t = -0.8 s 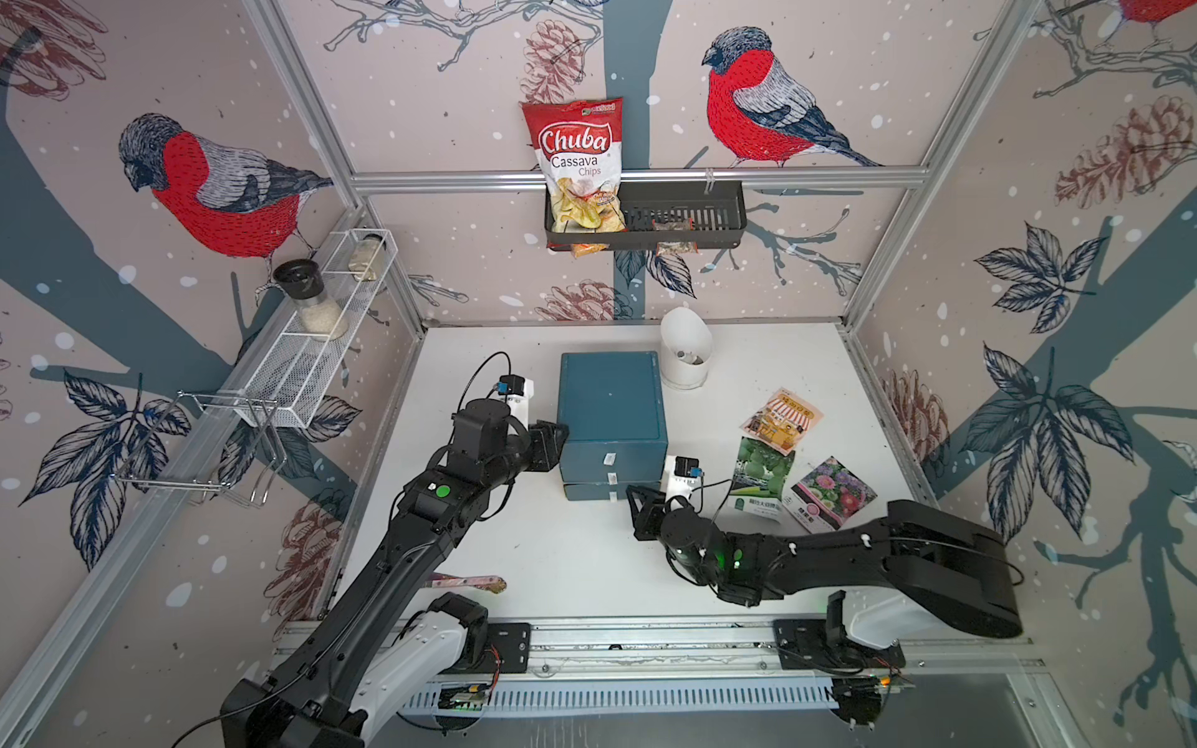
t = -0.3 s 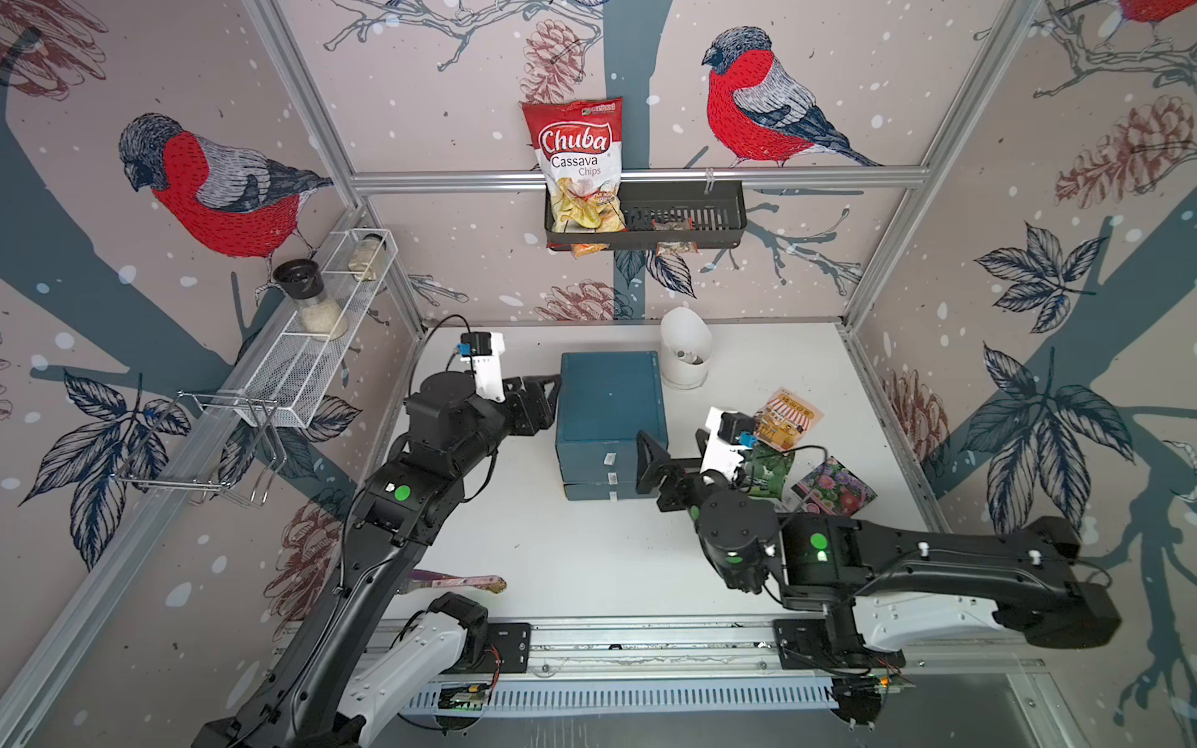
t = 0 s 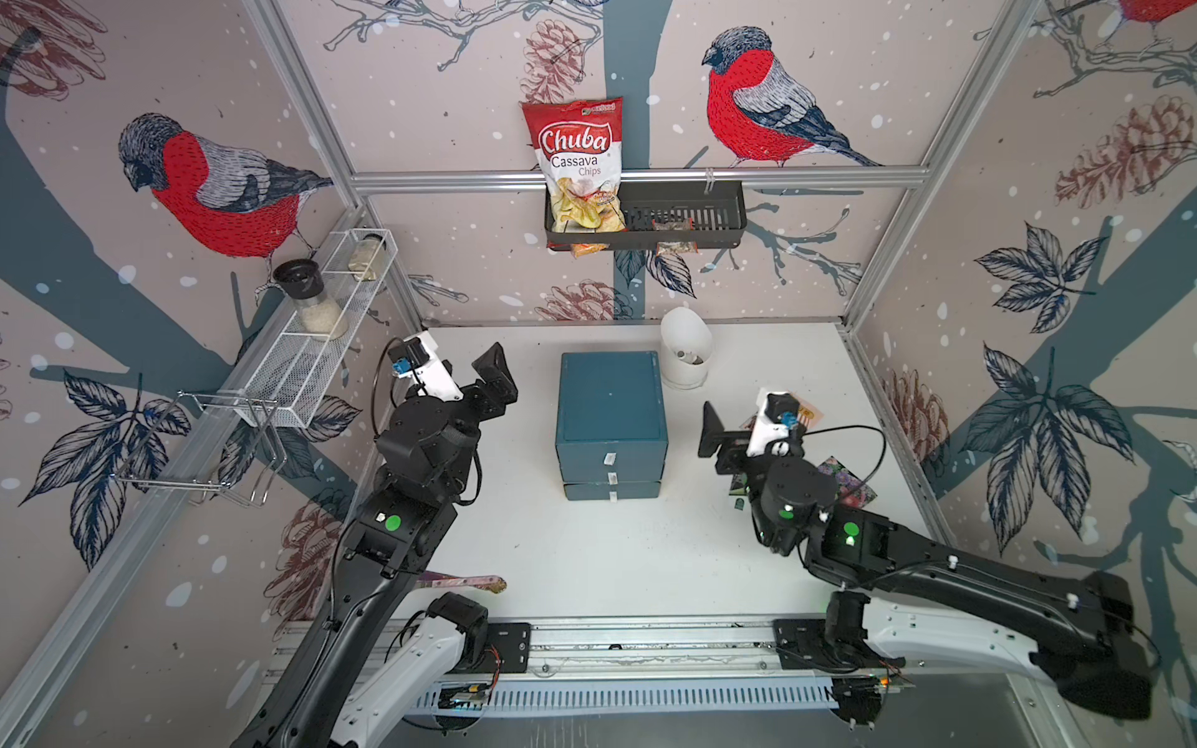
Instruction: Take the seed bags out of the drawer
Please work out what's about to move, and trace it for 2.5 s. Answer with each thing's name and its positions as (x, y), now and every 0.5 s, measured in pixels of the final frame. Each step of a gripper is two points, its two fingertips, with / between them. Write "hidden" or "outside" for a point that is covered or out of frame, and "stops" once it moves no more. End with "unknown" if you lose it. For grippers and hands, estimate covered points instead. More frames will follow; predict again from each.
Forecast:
robot's left gripper: (450, 361)/(498, 345) (395, 436)/(436, 403) (425, 446)/(467, 423) (448, 429)/(492, 417) stops
robot's right gripper: (707, 403)/(765, 402) (856, 415)/(902, 448) (839, 432)/(884, 460) (807, 417)/(853, 432) stops

